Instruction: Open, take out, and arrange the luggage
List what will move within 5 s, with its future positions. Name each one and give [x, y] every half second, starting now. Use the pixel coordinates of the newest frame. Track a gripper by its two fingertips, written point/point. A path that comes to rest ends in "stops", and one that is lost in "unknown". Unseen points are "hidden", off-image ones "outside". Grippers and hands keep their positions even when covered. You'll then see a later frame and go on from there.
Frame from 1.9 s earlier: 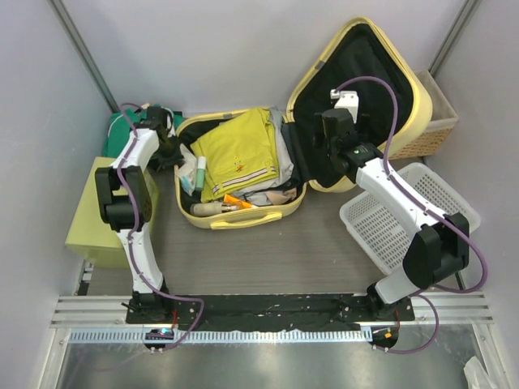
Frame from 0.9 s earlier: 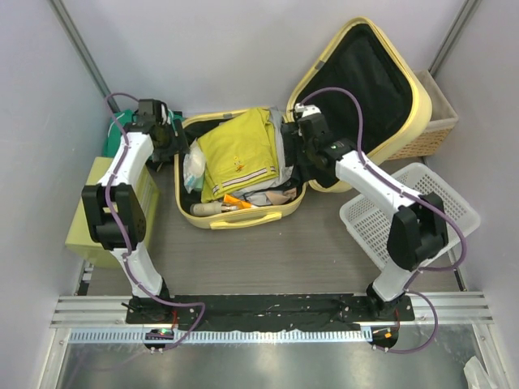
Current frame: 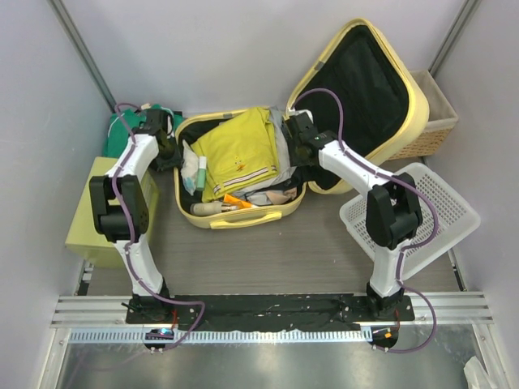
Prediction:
yellow suitcase: [301, 133] [299, 124] stops
white plastic basket: [409, 221] [409, 221] [409, 221] [409, 221] [409, 221] [408, 221] [407, 220] [405, 220] [401, 220] [391, 223] [375, 227]
folded yellow garment: [237, 152] [238, 143] stops
robot's left gripper: [178, 170]/[182, 169] [181, 156]/[185, 155] [180, 151]/[201, 144] [171, 112]/[199, 107] [168, 145]/[195, 140] [175, 145]/[202, 141] [179, 146]/[205, 142] [181, 146]/[207, 143] [184, 146]/[210, 144] [185, 146]/[210, 144] [191, 148]/[216, 146]
robot's right gripper: [298, 161]/[309, 160] [298, 152]/[308, 151] [291, 147]/[313, 145] [285, 130]/[309, 126] [287, 172]/[312, 165] [299, 183]/[324, 180] [323, 203]/[351, 203] [320, 205]/[346, 206] [319, 212]/[345, 214] [302, 226]/[328, 228] [294, 214]/[316, 220]

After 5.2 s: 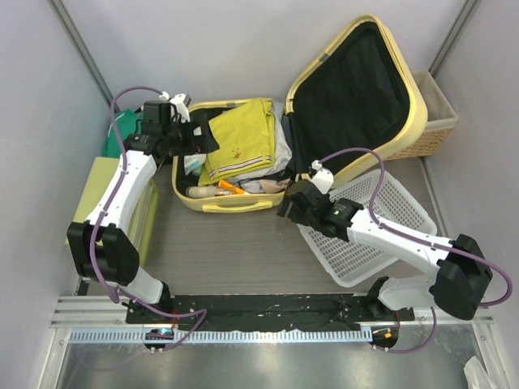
white plastic basket: [367, 229] [362, 231] [362, 231] [336, 238] [306, 242] [285, 244] stops
robot's left gripper: [194, 149]/[218, 146] [194, 149]/[218, 146] [194, 149]/[218, 146] [195, 149]/[219, 146] [195, 148]/[220, 144] [190, 145]/[216, 142] [184, 144]/[211, 141] [183, 146]/[210, 143] [185, 147]/[212, 145] stops
robot's right gripper: [280, 207]/[302, 214] [254, 202]/[277, 208] [290, 227]/[315, 233] [260, 244]/[281, 246] [218, 239]/[239, 240] [219, 233]/[242, 230] [255, 134]/[275, 136] [265, 144]/[279, 145] [262, 142]/[275, 143] [263, 143]/[277, 144] [257, 143]/[268, 144]

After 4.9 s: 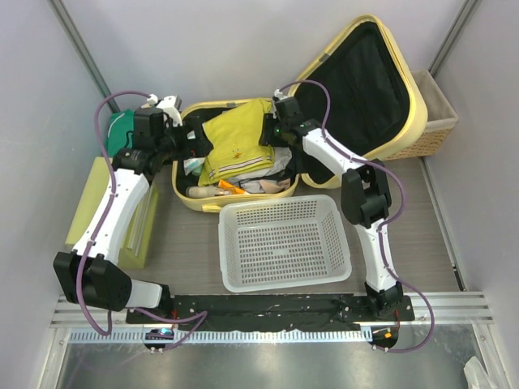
folded yellow garment: [237, 141] [234, 141] [239, 142] [258, 163] [263, 175] [264, 178] [267, 179] [268, 180] [268, 181] [268, 181] [268, 192]
robot's left gripper: [186, 148]/[213, 146] [188, 149]/[214, 147] [192, 150]/[218, 148] [203, 172]/[227, 170] [199, 195]/[222, 187] [207, 198]/[226, 187] [218, 197]/[234, 185] [223, 199]/[239, 187] [231, 199]/[243, 190] [239, 198]/[242, 196] [237, 206]/[240, 204]
robot's right gripper: [259, 143]/[270, 144] [258, 142]/[258, 142] [254, 139]/[254, 140] [272, 172]/[273, 172] [259, 193]/[277, 197] [255, 171]/[281, 165] [275, 131]/[296, 126] [277, 155]/[293, 149] [286, 154]/[287, 153] [283, 156]/[284, 155] [293, 175]/[295, 175]

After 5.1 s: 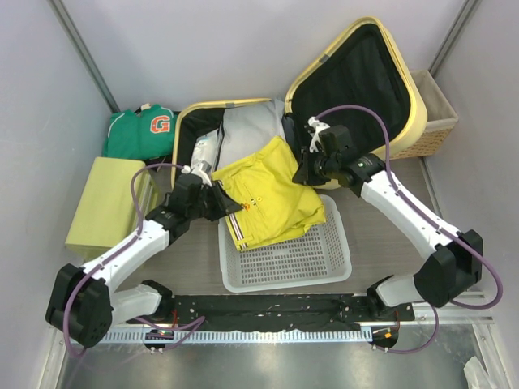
folded yellow garment: [268, 194] [272, 227] [280, 240] stops
robot's left gripper: [236, 208]/[240, 207] [236, 229]/[240, 228] [246, 244]/[251, 243] [239, 231]/[261, 233] [247, 223]/[270, 226] [246, 229]/[271, 234] [210, 172]/[237, 172] [204, 169]/[228, 165] [202, 170]/[226, 164] [201, 172]/[224, 165] [200, 174]/[222, 168]
robot's right gripper: [295, 180]/[297, 180] [302, 218]/[304, 218] [313, 238]/[315, 238] [314, 235]/[330, 234] [300, 234]/[314, 235] [291, 229]/[311, 228] [267, 142]/[285, 141] [271, 136]/[288, 135] [270, 138]/[286, 137] [268, 127]/[282, 126] [270, 123]/[284, 122]

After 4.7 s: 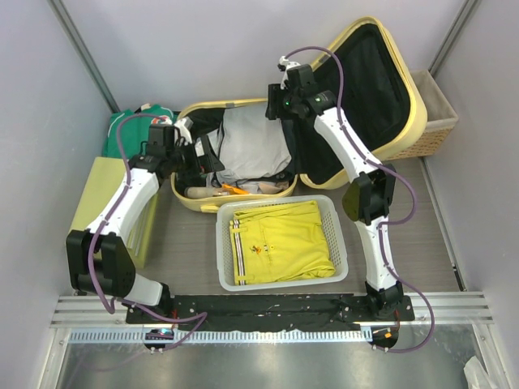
grey jacket with dark trim: [253, 143] [253, 143] [253, 143] [253, 143] [253, 143] [253, 143] [251, 143] [246, 144] [254, 143] [266, 143] [272, 143]
robot's left gripper: [201, 173]/[223, 167] [200, 175]/[222, 169] [200, 179]/[222, 172] [200, 180]/[222, 173] [200, 182]/[222, 174] [200, 182]/[222, 175] [201, 182]/[222, 175] [200, 181]/[222, 174] [203, 172]/[223, 164] [215, 145]/[232, 135] [227, 138]/[241, 129]
robot's right gripper: [268, 115]/[282, 114] [271, 127]/[284, 126] [262, 130]/[278, 130] [270, 121]/[291, 119] [274, 132]/[292, 131] [271, 136]/[287, 135] [266, 132]/[283, 130] [266, 141]/[266, 141] [276, 110]/[276, 110] [309, 132]/[310, 132] [307, 133]/[307, 133]

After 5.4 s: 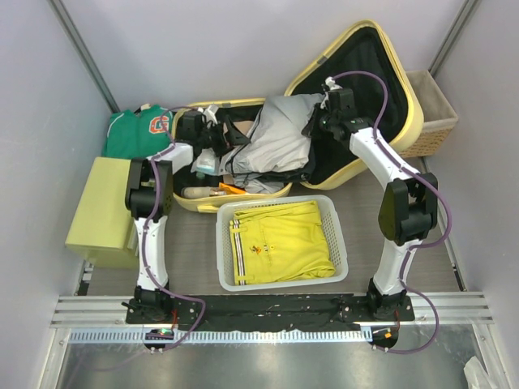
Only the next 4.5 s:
grey jacket with dark trim: [272, 143] [276, 143] [271, 139] [267, 138] [266, 127] [282, 150] [291, 192] [282, 220] [270, 223] [276, 229]
robot's left gripper: [238, 150]/[251, 141] [252, 142]/[252, 142] [242, 136]/[242, 135] [241, 135]/[241, 134] [246, 114]/[247, 114] [256, 125]/[257, 124] [270, 195]/[271, 195] [254, 212]/[255, 212] [245, 209]/[246, 209] [244, 210]/[245, 210]
robot's right gripper: [306, 132]/[307, 132] [296, 136]/[312, 141] [290, 141]/[310, 148] [284, 146]/[293, 149] [284, 136]/[286, 137] [296, 140]/[298, 140] [314, 201]/[316, 201] [289, 227]/[300, 227] [282, 191]/[307, 182] [284, 173]/[305, 164]

